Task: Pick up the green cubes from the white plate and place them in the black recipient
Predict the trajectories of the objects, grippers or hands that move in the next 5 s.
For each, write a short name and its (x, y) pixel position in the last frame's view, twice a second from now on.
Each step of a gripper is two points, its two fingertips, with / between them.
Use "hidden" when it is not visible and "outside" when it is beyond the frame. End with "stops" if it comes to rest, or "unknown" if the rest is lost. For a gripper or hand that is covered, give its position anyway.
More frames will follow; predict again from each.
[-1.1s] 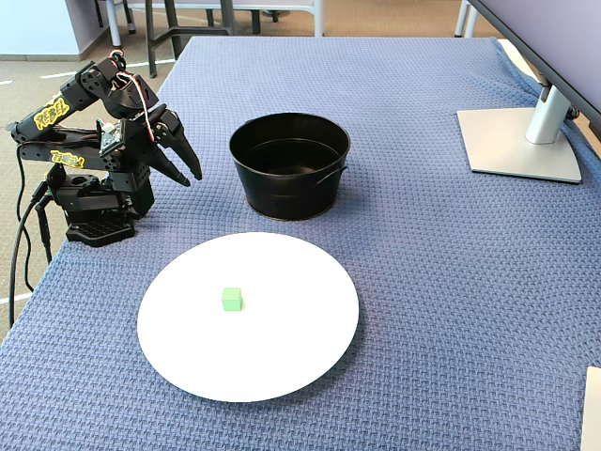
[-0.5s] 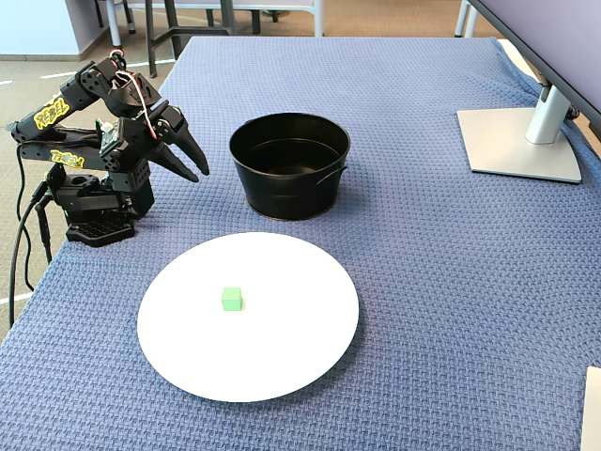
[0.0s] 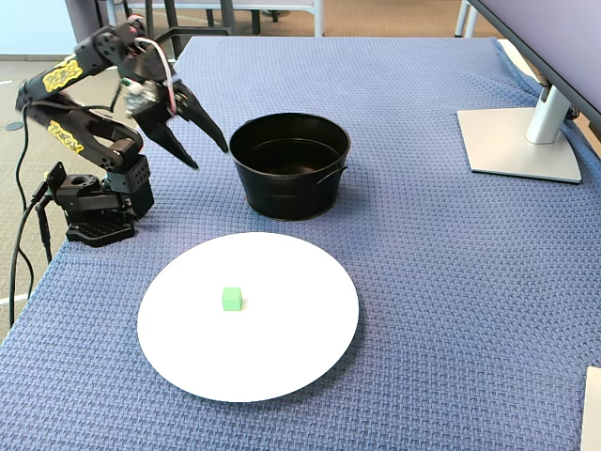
green cube: (232, 299) (232, 299) (232, 299) (232, 299) (229, 296) (225, 293) (229, 249) (241, 143) hidden hidden hidden
gripper: (204, 173)/(220, 164) (227, 238)/(247, 235) (228, 273)/(248, 273) (226, 291)/(246, 291) (222, 302)/(241, 302) (222, 303)/(226, 303) (215, 266)/(219, 266) (235, 146)/(239, 144) (273, 143)/(285, 136) (242, 130)/(244, 129) (196, 151)/(196, 151)

